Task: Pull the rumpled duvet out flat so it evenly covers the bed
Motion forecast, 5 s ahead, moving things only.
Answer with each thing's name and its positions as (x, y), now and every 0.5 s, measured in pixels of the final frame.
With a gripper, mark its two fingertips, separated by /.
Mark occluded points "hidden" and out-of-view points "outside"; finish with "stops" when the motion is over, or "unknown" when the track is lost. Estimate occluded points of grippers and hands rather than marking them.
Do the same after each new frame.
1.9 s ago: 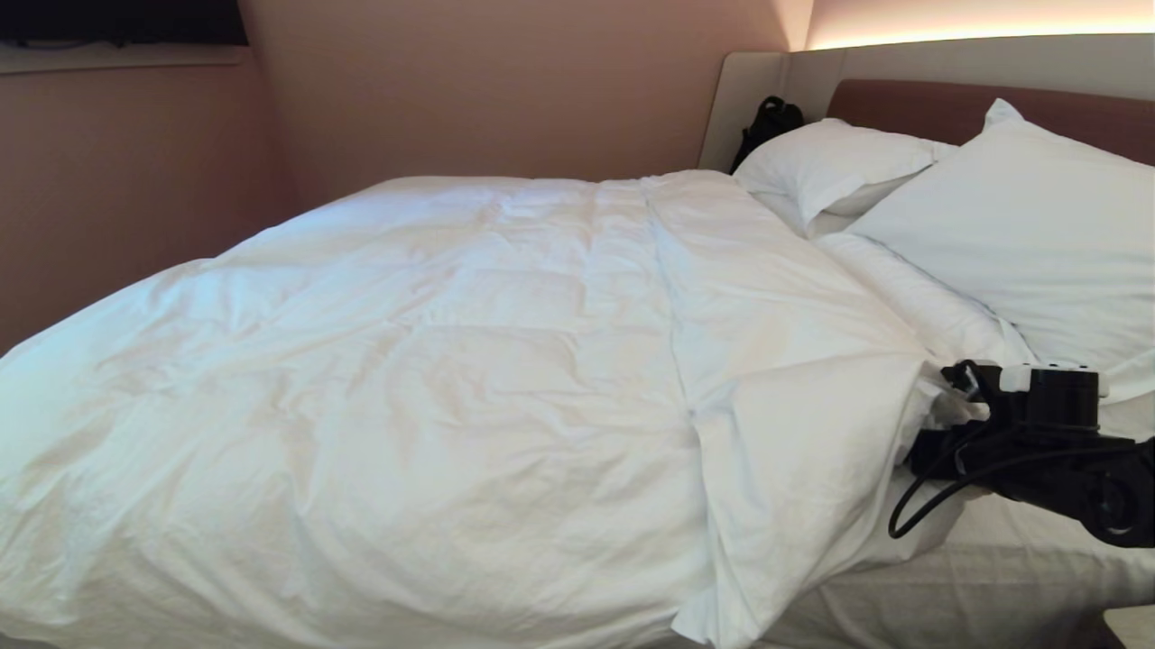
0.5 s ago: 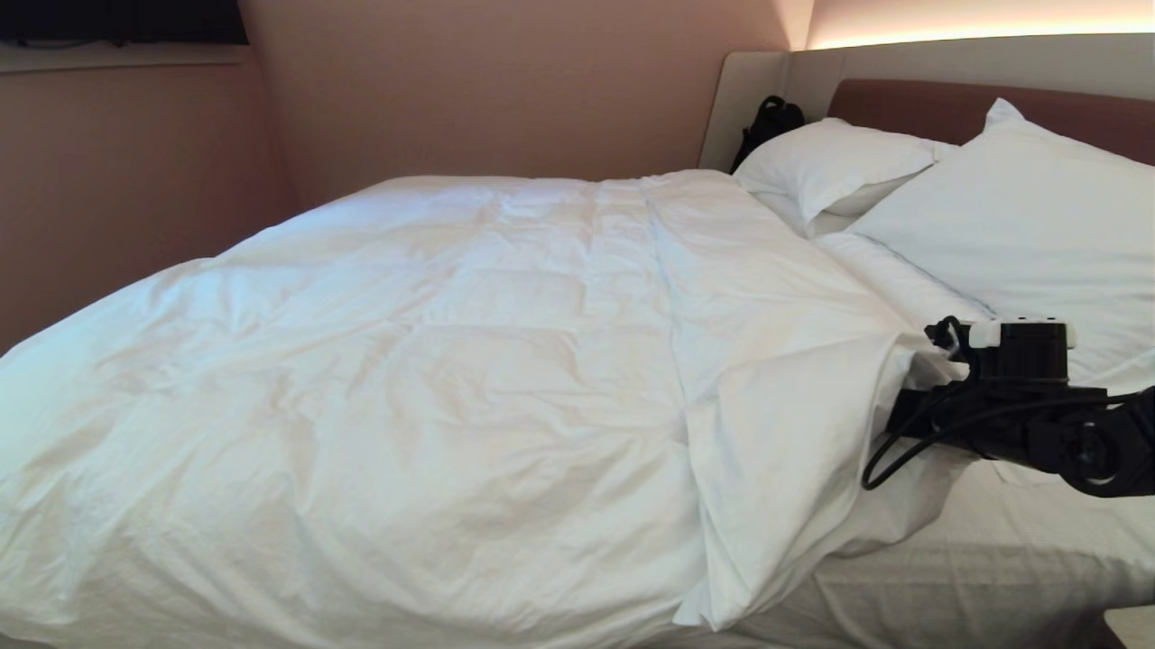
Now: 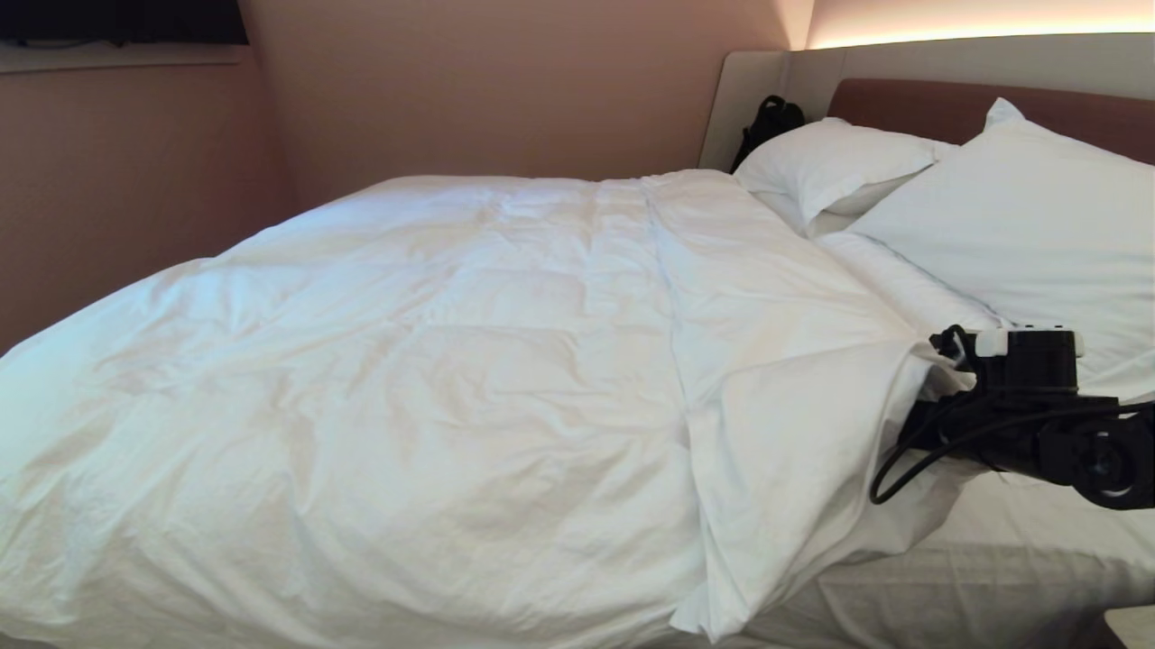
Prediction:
robot's right gripper: (878, 414)/(923, 418) (917, 372)/(926, 372) (918, 381)/(926, 381) (892, 408)/(931, 409) (858, 404)/(923, 406) (848, 410)/(922, 413) (885, 387)/(975, 392) (947, 391)/(1050, 392) (1050, 522)/(1066, 521) (1007, 563)/(1008, 562) (925, 525)/(956, 519)

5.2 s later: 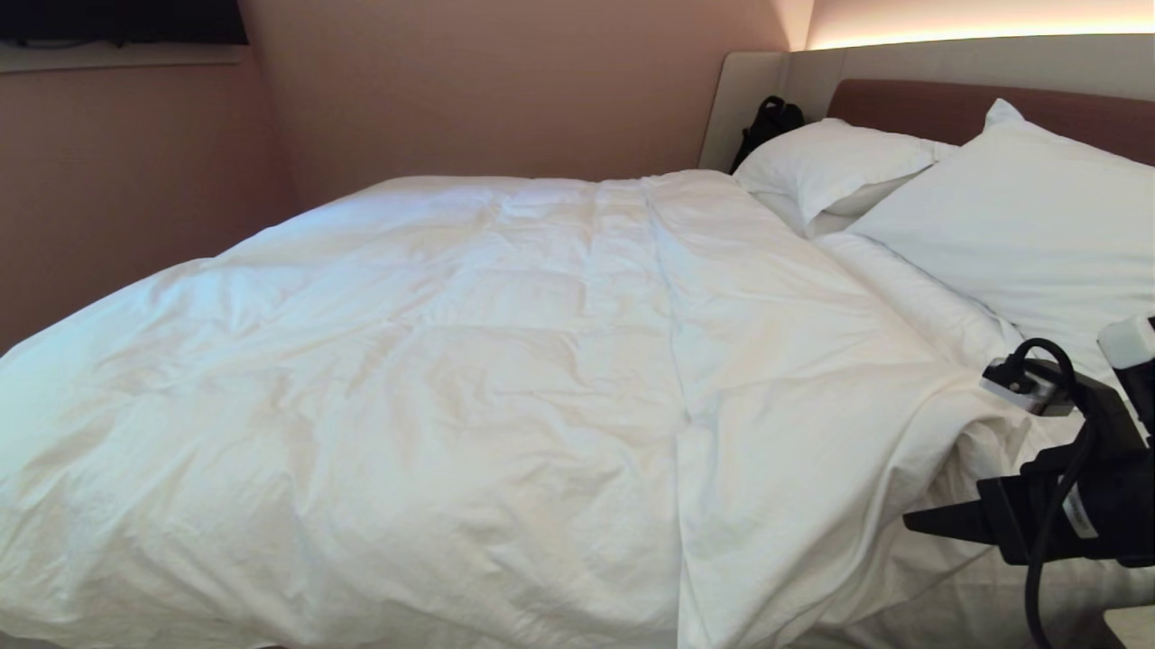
robot's right gripper: (904, 521)/(951, 515) (879, 525)/(938, 533) (862, 491)/(916, 509) (869, 488)/(927, 510) (861, 475)/(920, 498) (856, 465)/(913, 488) (871, 471)/(905, 484) (874, 487)/(874, 487) (894, 500)/(906, 504) (873, 497)/(914, 511) (871, 492)/(925, 512)

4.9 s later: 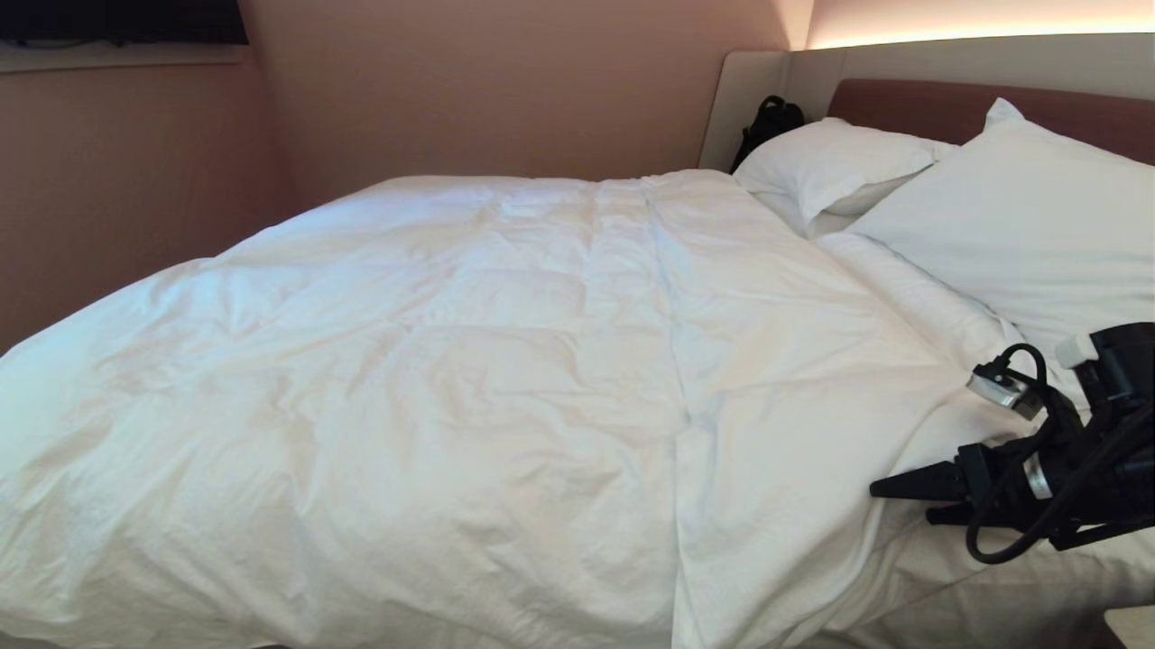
robot's right gripper: (870, 492)/(924, 512) (859, 473)/(915, 495) (831, 470)/(887, 490) (805, 465)/(861, 485) (817, 471)/(838, 479) (835, 441)/(836, 442) (881, 354)/(882, 354) (916, 321)/(917, 321) (949, 280)/(950, 281) (958, 275)/(959, 276) (947, 341)/(949, 341)

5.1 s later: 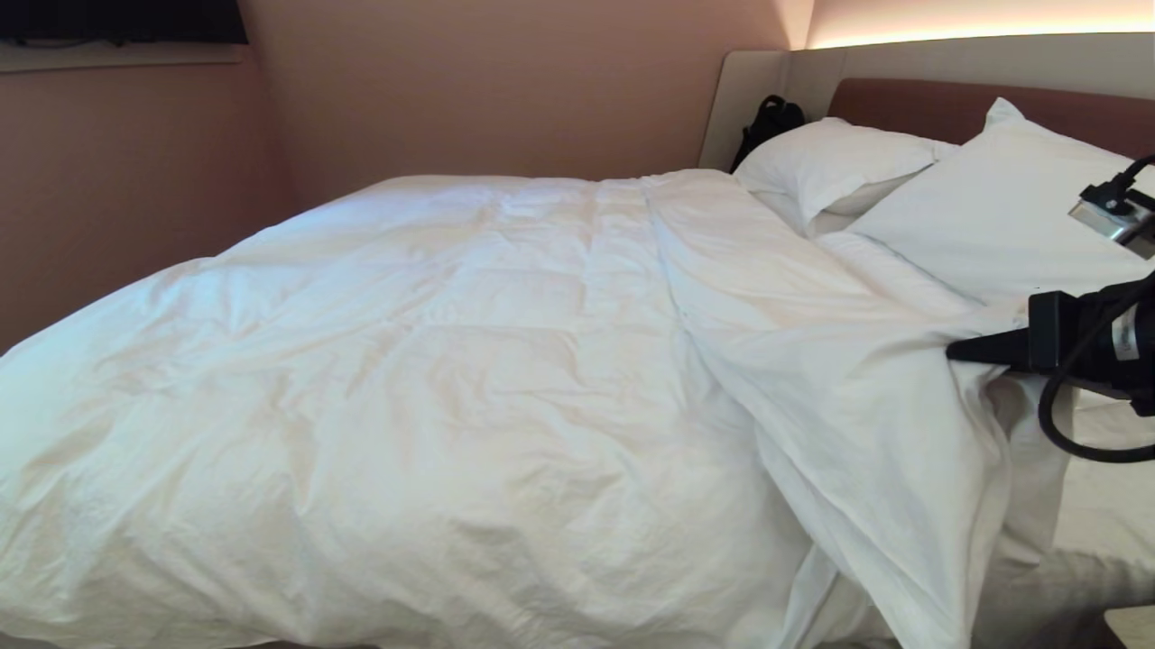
robot's right gripper: (947, 355)/(948, 356) (896, 412)/(898, 412) (853, 388)/(854, 389) (843, 351)/(844, 352) (818, 384)/(840, 395) (832, 401)/(888, 417) (887, 470)/(963, 460) (1019, 580)/(1106, 553) outside outside (971, 592)/(1047, 569)

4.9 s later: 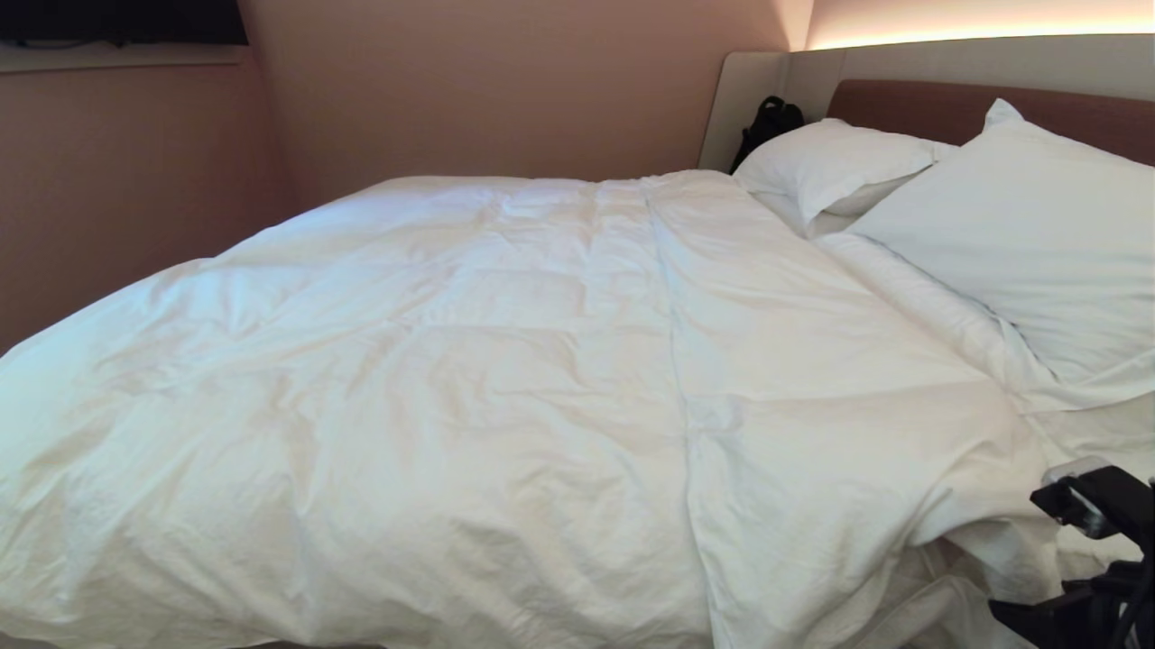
robot's right gripper: (991, 608)/(1057, 586) (938, 594)/(1029, 569) (954, 552)/(1069, 536) (978, 562)/(1107, 547) (982, 583)/(1111, 565) (964, 588)/(1088, 571) (944, 577)/(1063, 562) (971, 574)/(1096, 566) (969, 572)/(1093, 566) (993, 573)/(1066, 569) (1046, 562)/(1050, 562)

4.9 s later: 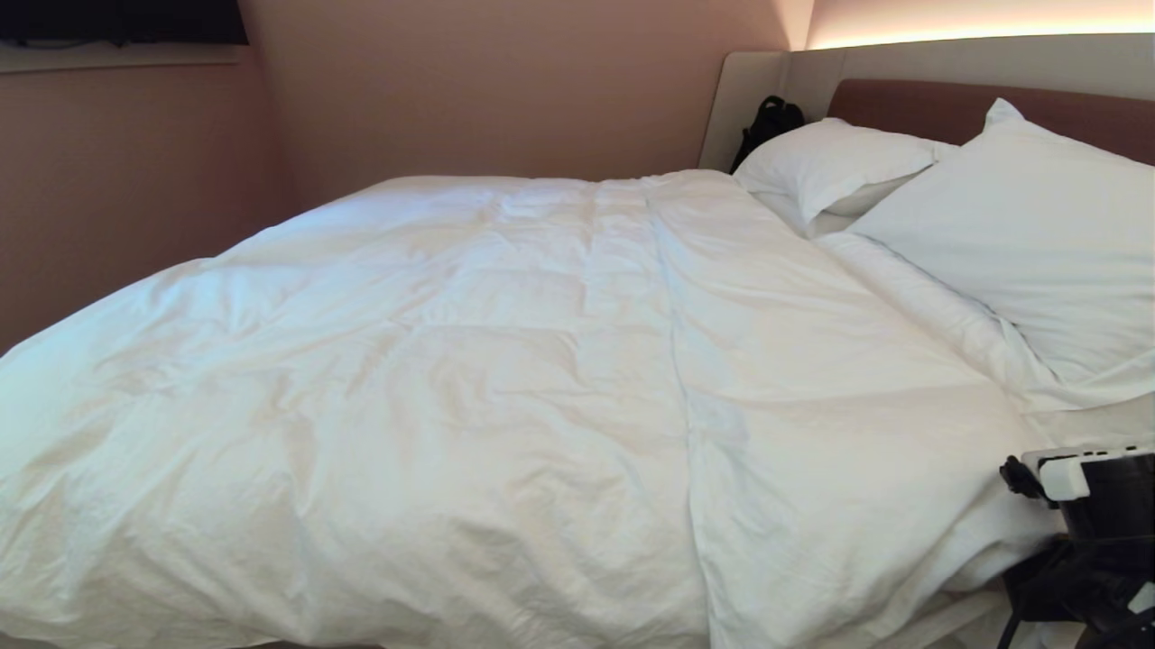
white duvet: (520, 436) (528, 438) (540, 440) (547, 442) (547, 442) (541, 443) (540, 443) (540, 443) (537, 443) (529, 441) (523, 440)
robot's right gripper: (1042, 563)/(1045, 563) (1085, 531)/(1089, 531) (1151, 568)/outside outside outside outside outside outside outside outside outside

